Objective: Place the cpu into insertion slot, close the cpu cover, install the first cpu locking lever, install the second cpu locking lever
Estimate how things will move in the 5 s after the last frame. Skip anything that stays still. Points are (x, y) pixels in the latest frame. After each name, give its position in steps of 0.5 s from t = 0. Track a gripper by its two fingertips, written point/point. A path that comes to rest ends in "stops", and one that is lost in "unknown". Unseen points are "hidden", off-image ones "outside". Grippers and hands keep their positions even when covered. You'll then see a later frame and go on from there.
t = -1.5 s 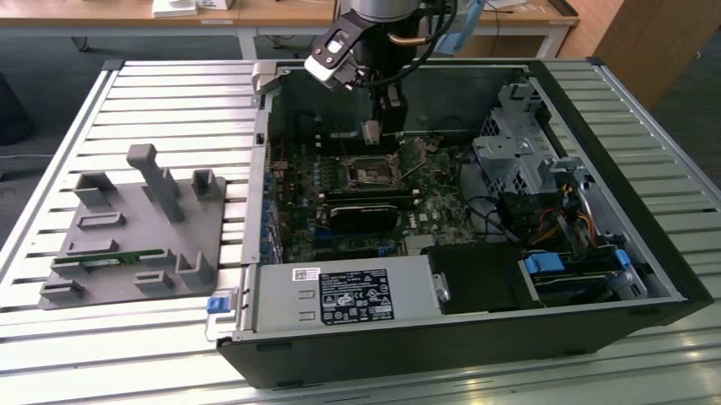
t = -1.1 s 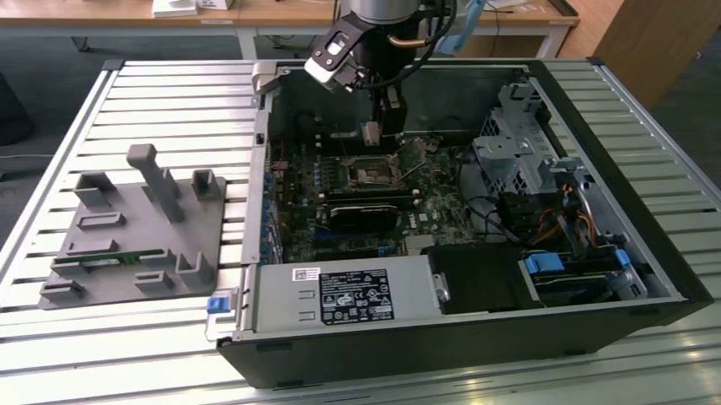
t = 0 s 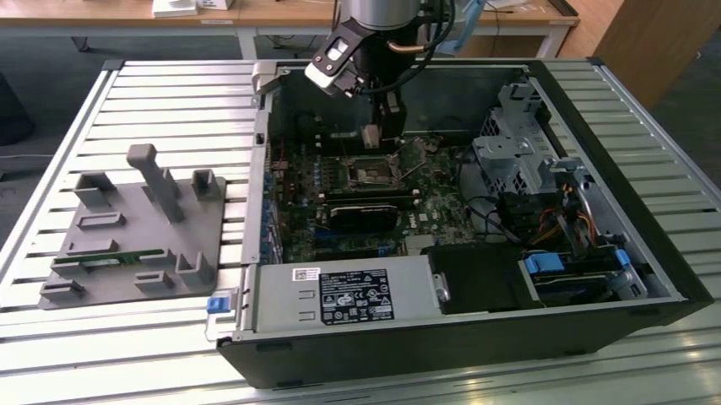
silver CPU chip: (380, 136) (379, 137) (379, 139) (379, 140) (379, 141) (379, 142) (378, 144) (378, 145) (377, 147) (377, 149) (377, 153)
gripper: (385, 159)/(379, 138) (385, 160)/(379, 139) (384, 161)/(379, 140) (384, 162)/(379, 141) (384, 163)/(378, 142) (384, 165)/(378, 144) (384, 166)/(378, 145) (384, 168)/(378, 147) stops

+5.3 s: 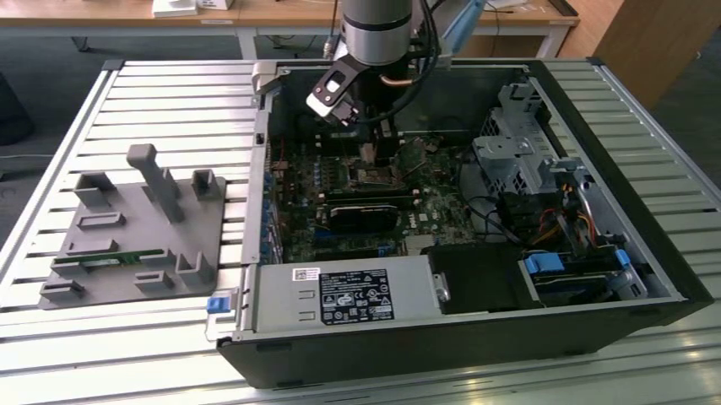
silver CPU chip: (376, 154) (375, 157) (375, 160) (374, 162) (373, 164) (373, 165) stops
gripper: (380, 175)/(376, 155) (379, 177)/(375, 157) (378, 180)/(374, 160) (377, 183)/(373, 163) (377, 185)/(373, 164) (377, 186)/(373, 166) (376, 188)/(373, 168) stops

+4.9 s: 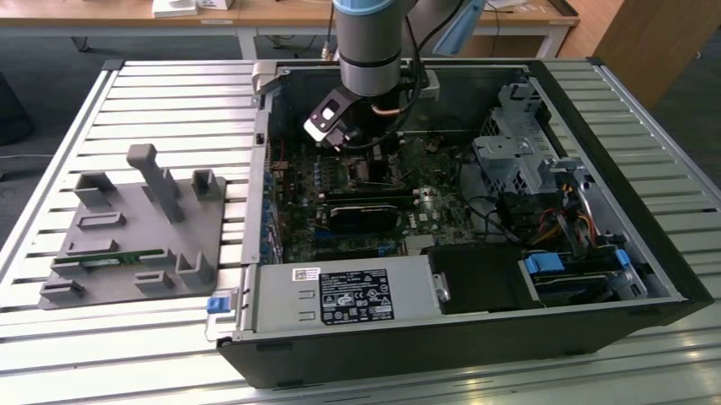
gripper: (374, 191)/(371, 172) (374, 191)/(371, 172) (374, 192)/(371, 171) (375, 193)/(371, 170) (375, 192)/(371, 169) (375, 190)/(371, 166) (374, 185)/(372, 168) (373, 178)/(372, 172) stops

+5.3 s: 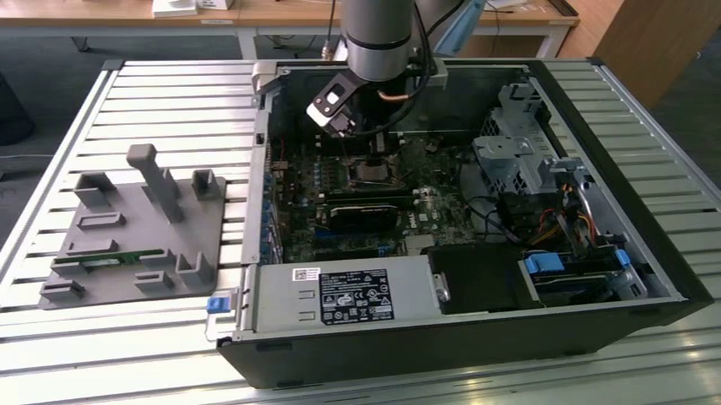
gripper: (373, 174)/(373, 174) (373, 173)/(373, 173) (374, 172)/(374, 171) (374, 170)/(374, 169) (374, 167)/(374, 167) (374, 165)/(374, 164) (375, 160)/(375, 160) (375, 159)/(375, 158) (375, 161)/(375, 160) (376, 163)/(376, 163) (382, 162)/(382, 162)

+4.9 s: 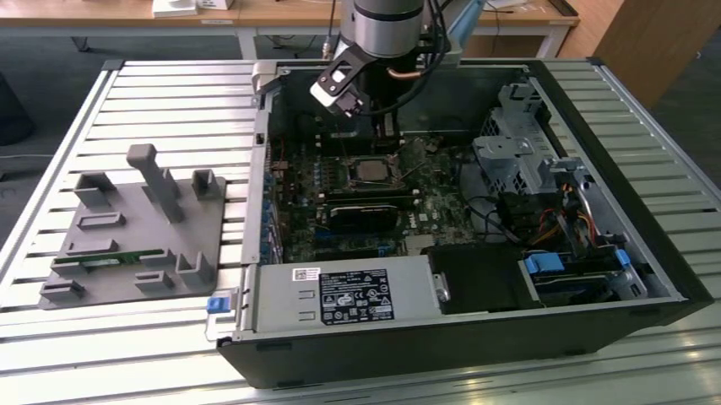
gripper: (380, 163)/(380, 162) (383, 162)/(383, 162) (384, 159)/(384, 159) (391, 158)/(391, 158) (397, 157)/(396, 157) (400, 156)/(400, 156) (410, 156)/(410, 155) (415, 156)/(415, 155) (417, 156)/(416, 155) stops

